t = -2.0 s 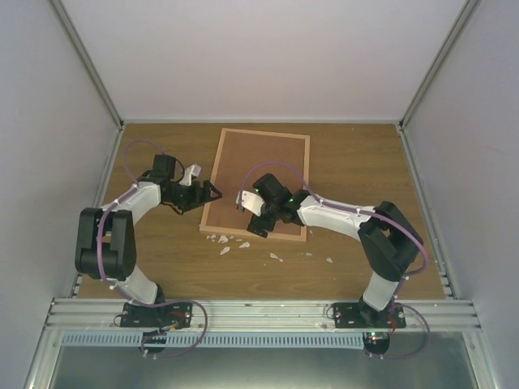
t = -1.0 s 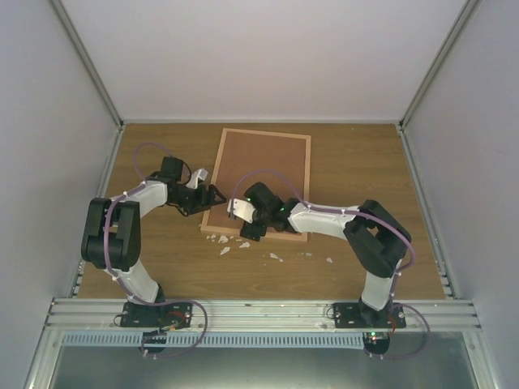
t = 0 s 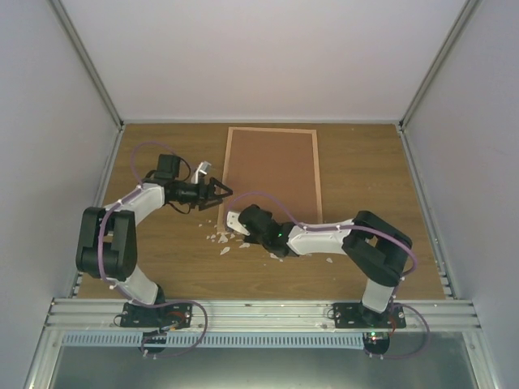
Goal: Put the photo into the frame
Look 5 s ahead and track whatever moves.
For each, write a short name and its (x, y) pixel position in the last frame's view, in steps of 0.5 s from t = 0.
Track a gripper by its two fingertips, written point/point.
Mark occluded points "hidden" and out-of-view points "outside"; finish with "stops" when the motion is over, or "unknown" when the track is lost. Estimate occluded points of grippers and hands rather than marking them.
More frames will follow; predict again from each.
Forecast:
brown backing board: (272, 176) (272, 168) (272, 162) (274, 154) (274, 154) (274, 154) (272, 155) (273, 153) (274, 149) stops
robot's left gripper: (222, 200)/(231, 192) (195, 193)/(210, 184) (201, 199)/(220, 198) (203, 196)/(221, 197) (213, 190)/(231, 192) (216, 191)/(227, 194) (215, 194)/(218, 195) (201, 178)/(220, 181) (216, 158)/(233, 161) (217, 134)/(234, 135) (220, 139)/(235, 140)
robot's right gripper: (247, 219)/(249, 212) (247, 201)/(248, 199) (247, 191)/(248, 190) (250, 180)/(250, 178) (250, 180)/(250, 179) (250, 180)/(250, 179) (247, 181)/(248, 180) (250, 181)/(251, 180) (250, 169)/(251, 168) (250, 167)/(250, 166) (250, 164)/(250, 163)

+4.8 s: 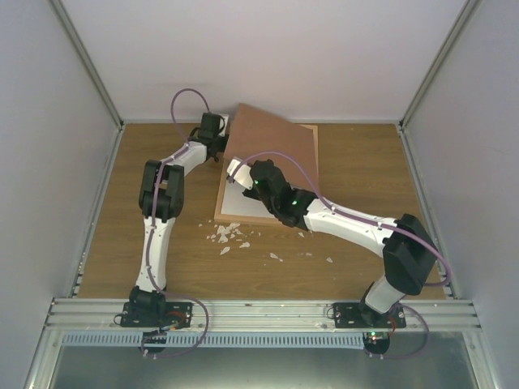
brown backing board: (274, 146) (274, 146) (270, 146) (269, 147) (269, 148) (269, 149) (269, 153) (269, 158) stops
robot's left gripper: (219, 139)/(235, 141) (225, 140)/(233, 140) (224, 142)/(228, 142) (219, 147)/(228, 147) (218, 143)/(226, 144) (205, 147)/(218, 145) (195, 142)/(207, 133) (210, 171)/(218, 162) (214, 196)/(228, 194) (217, 200)/(230, 201) (218, 201)/(230, 203)
robot's right gripper: (250, 165)/(250, 164) (250, 164)/(250, 163) (248, 166)/(248, 165) (247, 170)/(247, 169) (247, 170)/(247, 169) (248, 174)/(249, 173) (248, 177)/(249, 176) (246, 187)/(246, 186) stops

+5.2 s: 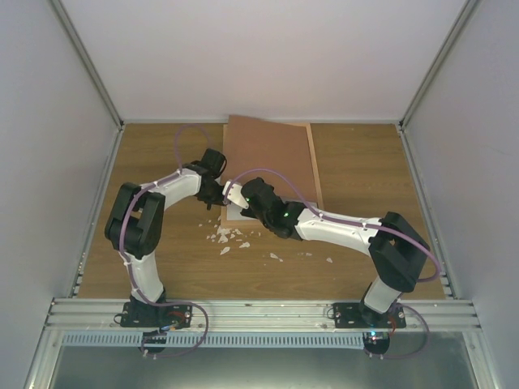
robot's left gripper: (219, 200)/(227, 201) (219, 198)/(225, 199) (214, 199)/(225, 201) (204, 191)/(215, 190) (211, 189)/(220, 188) (216, 181)/(222, 176) (226, 182)/(230, 178) (232, 181)/(232, 180) (232, 181)/(232, 180) (234, 181)/(234, 180) (234, 182)/(237, 180)
robot's right gripper: (246, 187)/(247, 186) (247, 187)/(247, 186) (248, 191)/(248, 190) (248, 195)/(249, 194) (248, 201)/(249, 200) (248, 203)/(249, 201) (248, 204)/(249, 202) (245, 214)/(251, 201) (273, 188)/(291, 168) (303, 190)/(321, 187) (305, 191)/(320, 191)

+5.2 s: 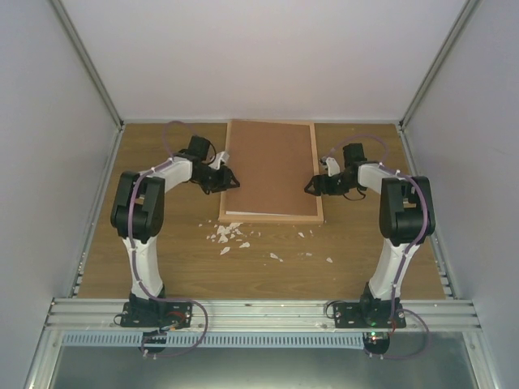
robot's left gripper: (232, 188)/(239, 185) (229, 187)/(243, 188) (228, 186)/(244, 188) (227, 183)/(246, 187) (234, 175)/(249, 180) (240, 192)/(245, 195) (240, 195)/(244, 197) (239, 184)/(246, 187) (203, 183)/(219, 187) (206, 192)/(223, 196) (207, 193)/(223, 197)
robot's right gripper: (305, 190)/(320, 190) (305, 190)/(320, 190) (305, 190)/(320, 190) (304, 190)/(319, 190) (304, 190)/(319, 189) (301, 184)/(316, 181) (281, 191)/(293, 185) (266, 191)/(274, 185) (241, 201)/(245, 196) (241, 202)/(242, 201) (242, 203)/(243, 201)

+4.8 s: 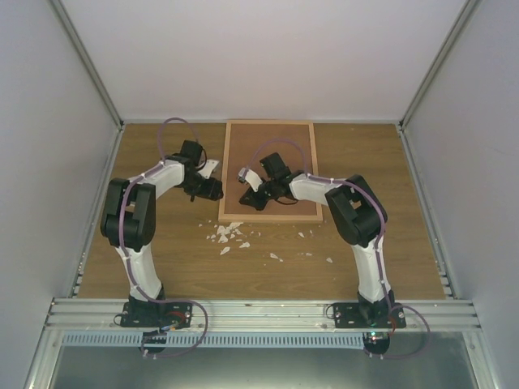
robot's left gripper: (206, 193)/(222, 196) (209, 192)/(225, 195) (214, 193)/(229, 196) (215, 187)/(231, 192) (210, 188)/(226, 192) (210, 194)/(226, 198) (214, 194)/(229, 198) (212, 193)/(228, 196) (210, 194)/(226, 196) (211, 194)/(227, 197) (214, 190)/(230, 193)

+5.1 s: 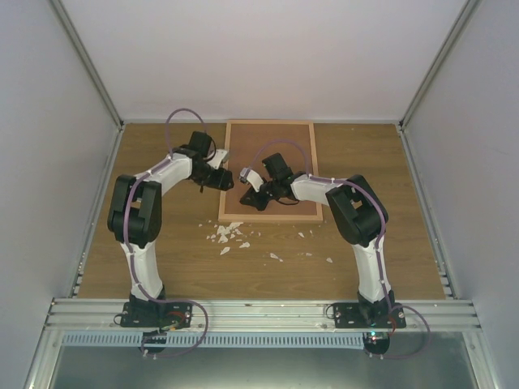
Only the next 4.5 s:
wooden picture frame: (271, 170) (271, 170) (271, 170) (271, 170) (271, 170) (268, 180) (264, 193) (263, 199) stops
brown backing board: (271, 169) (271, 169) (271, 169) (271, 169) (271, 169) (268, 179) (264, 192) (263, 198) stops
robot's left gripper: (216, 182)/(232, 186) (214, 181)/(230, 185) (213, 183)/(230, 187) (217, 159)/(234, 161) (222, 168)/(236, 167) (219, 181)/(232, 183) (212, 199)/(227, 201) (194, 148)/(216, 150) (192, 165)/(215, 163) (196, 167)/(218, 166)
robot's right gripper: (243, 203)/(244, 201) (242, 203)/(244, 201) (264, 186)/(271, 179) (305, 158)/(319, 155) (303, 167)/(318, 167) (299, 180)/(313, 177) (298, 195)/(312, 192) (289, 162)/(303, 153) (249, 188)/(259, 171) (249, 198)/(257, 181)

